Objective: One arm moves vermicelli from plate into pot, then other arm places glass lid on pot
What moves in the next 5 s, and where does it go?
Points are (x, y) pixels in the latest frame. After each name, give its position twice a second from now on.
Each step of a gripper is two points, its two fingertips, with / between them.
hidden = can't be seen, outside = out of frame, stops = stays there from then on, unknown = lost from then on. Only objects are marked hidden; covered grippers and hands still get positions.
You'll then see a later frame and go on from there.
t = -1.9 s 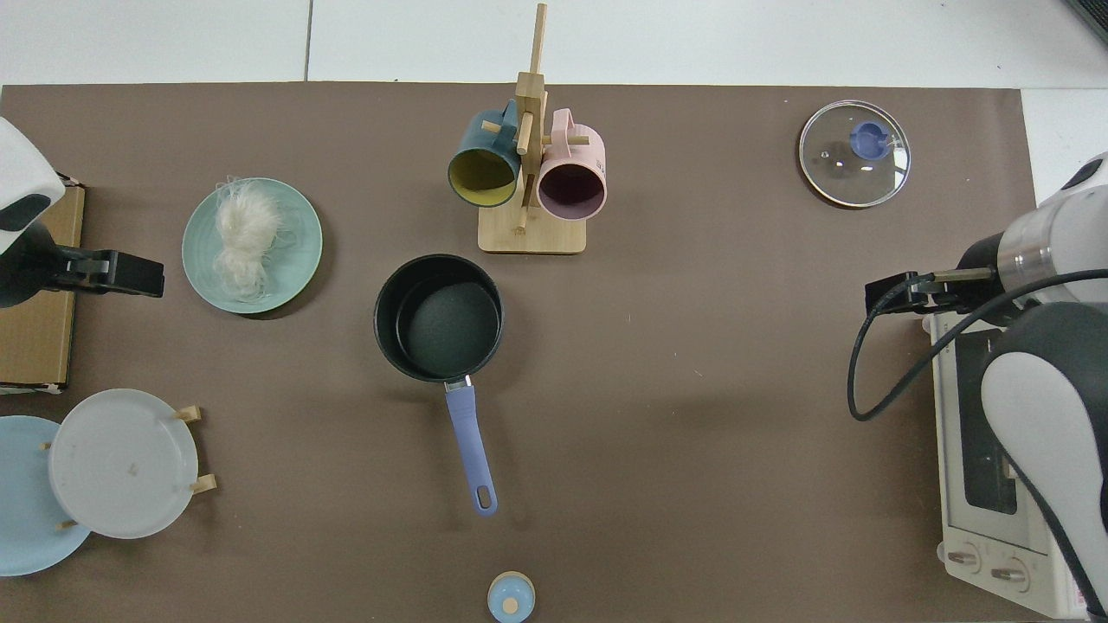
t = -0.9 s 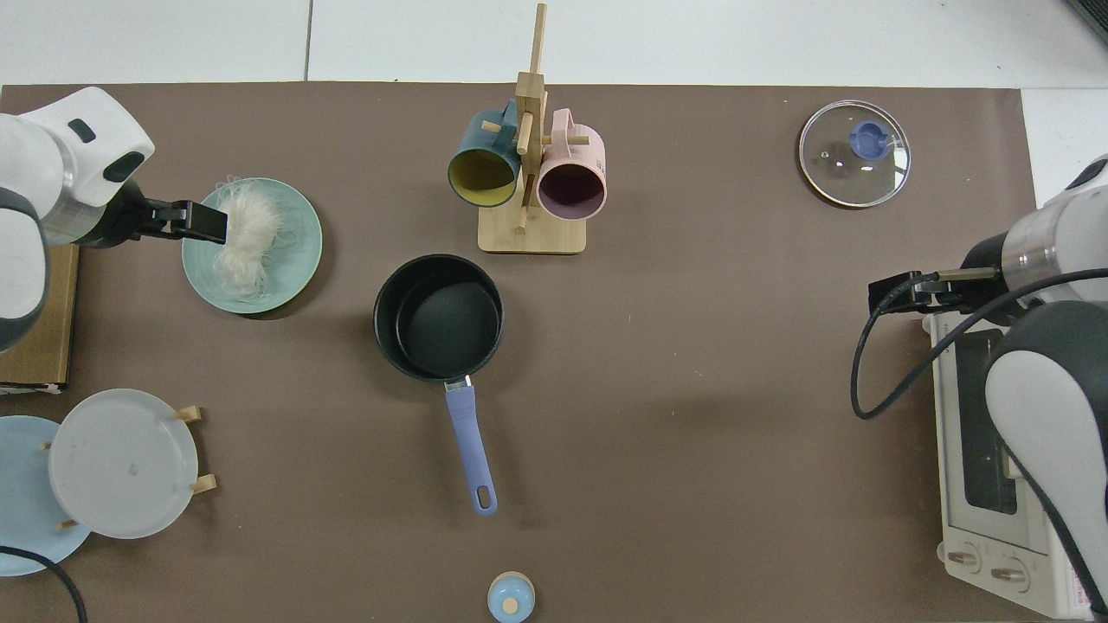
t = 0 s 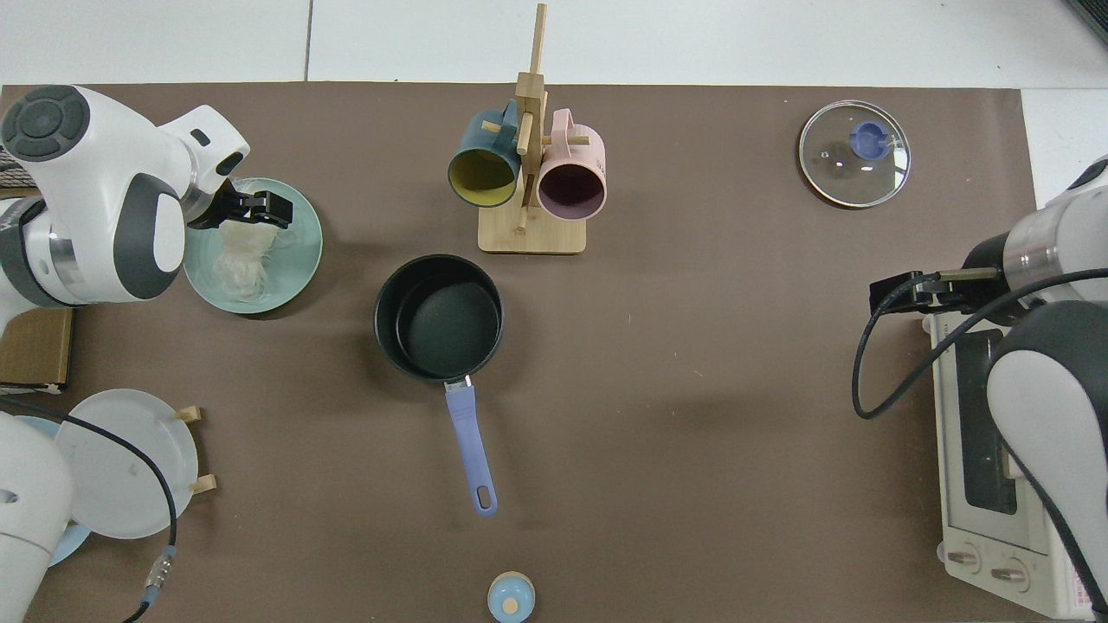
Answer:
white vermicelli bundle: (246, 237) (246, 237) (246, 237) (239, 239) (207, 246) (239, 259) (382, 297) (424, 312) (438, 317) stops
robot's left gripper: (283, 221)/(220, 222) (287, 233)/(225, 234) (276, 239)/(238, 240) (268, 240)/(241, 241) (238, 243)/(206, 243) (313, 260)/(280, 264) (424, 286)/(393, 292) (445, 299)/(417, 304) (452, 305)/(425, 309) (462, 295)/(398, 309) (341, 261)/(271, 266)
robot's right gripper: (963, 306)/(879, 307) (963, 306)/(879, 307) (963, 306)/(880, 307) (963, 306)/(880, 307) (964, 306)/(880, 307) (967, 303)/(884, 304) (984, 254)/(900, 253) (926, 162)/(855, 158) (906, 147)/(844, 145) (917, 156)/(858, 155) (899, 153)/(841, 152)

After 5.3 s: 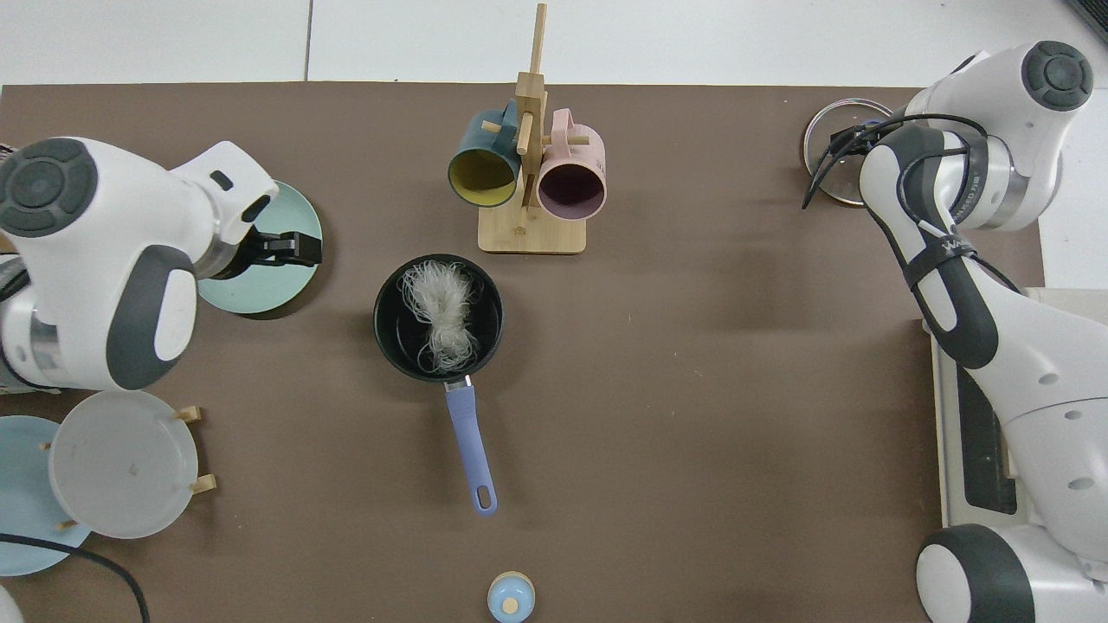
glass lid with blue knob: (859, 152) (861, 152) (864, 149) (828, 178) (702, 257) (583, 305) hidden (443, 287) (438, 304) (437, 317) (440, 317)
robot's left gripper: (258, 257)/(185, 257) (188, 256)/(106, 254) (142, 287)/(48, 290) (156, 290)/(63, 294) stops
robot's right gripper: (899, 151)/(842, 150) (892, 145)/(848, 145) (898, 134)/(860, 137) (891, 165)/(845, 169) (726, 249)/(675, 248) (572, 327)/(519, 323) (490, 294)/(444, 291) (462, 280)/(419, 278) (452, 308)/(410, 309) stops

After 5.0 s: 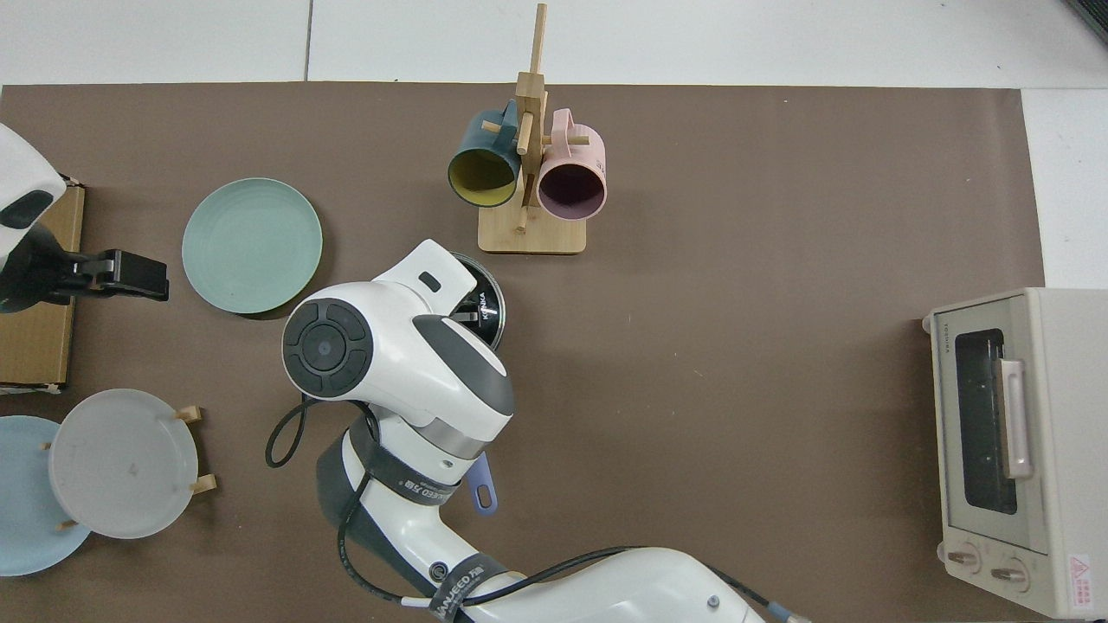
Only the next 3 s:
robot's right gripper: (461, 309)/(419, 311) (487, 284)/(413, 283) (643, 268)/(556, 256) (847, 331)/(750, 318) (912, 332)/(822, 319) (964, 324)/(876, 305) (968, 327)/(881, 310)

